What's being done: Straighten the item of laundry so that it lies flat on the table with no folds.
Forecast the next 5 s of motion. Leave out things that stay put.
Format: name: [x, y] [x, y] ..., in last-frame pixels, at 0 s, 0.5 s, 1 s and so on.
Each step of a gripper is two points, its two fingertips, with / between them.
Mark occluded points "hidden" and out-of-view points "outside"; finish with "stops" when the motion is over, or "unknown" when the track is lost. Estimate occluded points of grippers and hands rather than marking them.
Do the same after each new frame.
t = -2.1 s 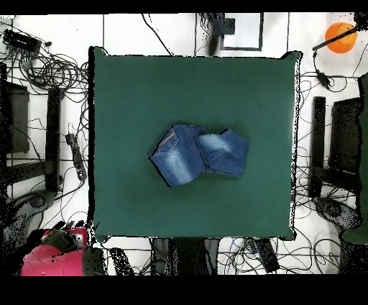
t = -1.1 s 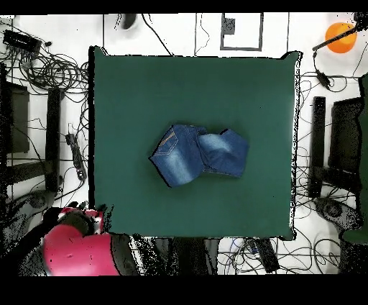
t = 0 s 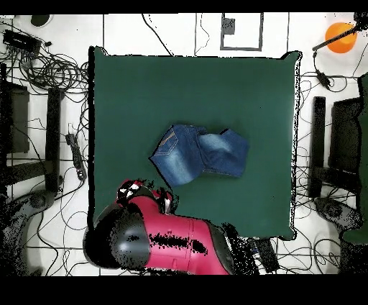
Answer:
gripper: [149, 182]/[162, 188] [152, 181]/[165, 187] [158, 181]/[172, 187] [155, 185]/[169, 192] [154, 194]/[167, 200] [155, 199]/[168, 206] [156, 205]/[169, 212] [168, 195]/[181, 200] [173, 205]/[185, 208] [170, 224]/[181, 226] [170, 227]/[180, 230]

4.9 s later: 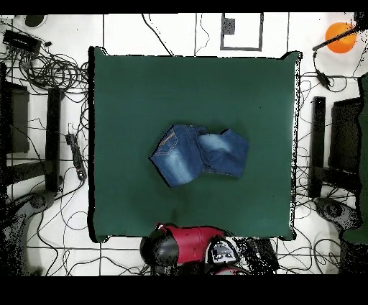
gripper: [169, 228]/[180, 230] [174, 222]/[185, 225] [181, 215]/[192, 219] [184, 202]/[195, 205] [188, 193]/[199, 197] [190, 190]/[201, 194] [191, 187]/[203, 191] [192, 183]/[203, 187] [196, 187]/[207, 191] [196, 182]/[208, 186] [196, 179]/[208, 183]

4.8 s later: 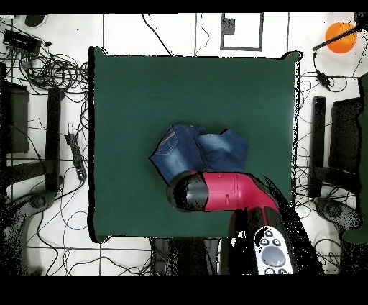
gripper: [196, 180]/[208, 184] [196, 178]/[208, 182] [193, 180]/[205, 184] [194, 180]/[205, 183] [194, 178]/[205, 182] [194, 176]/[206, 180] [188, 179]/[200, 183] [181, 186]/[194, 189] [186, 191]/[198, 195] [187, 193]/[200, 197] [169, 197]/[183, 200]

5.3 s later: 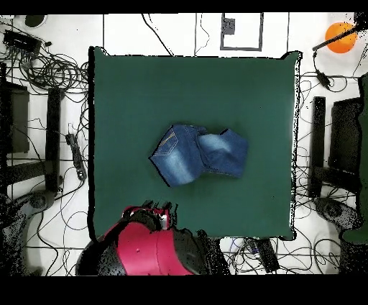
gripper: [156, 202]/[170, 204] [160, 204]/[173, 206] [166, 205]/[180, 208] [168, 205]/[181, 208] [164, 203]/[178, 206] [162, 195]/[175, 197] [168, 195]/[181, 198] [165, 188]/[178, 191] [163, 182]/[176, 185] [167, 183]/[179, 186] [168, 183]/[180, 187]

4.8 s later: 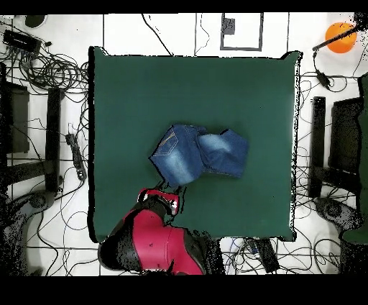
gripper: [168, 183]/[180, 187] [168, 183]/[180, 187] [168, 183]/[180, 186] [169, 181]/[181, 185] [171, 178]/[184, 182] [169, 179]/[182, 183] [167, 182]/[180, 186] [188, 190]/[201, 198] [181, 187]/[194, 194] [173, 184]/[186, 190] [171, 186]/[183, 191]

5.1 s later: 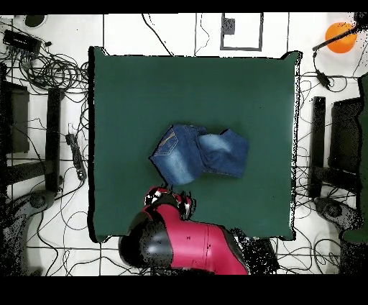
gripper: [170, 187]/[183, 192] [167, 187]/[179, 192] [169, 193]/[180, 197] [178, 193]/[189, 198] [189, 180]/[200, 185] [194, 171]/[205, 176] [201, 159]/[212, 165] [207, 142]/[219, 148] [216, 131]/[227, 136] [217, 131]/[228, 136] [213, 131]/[224, 136]

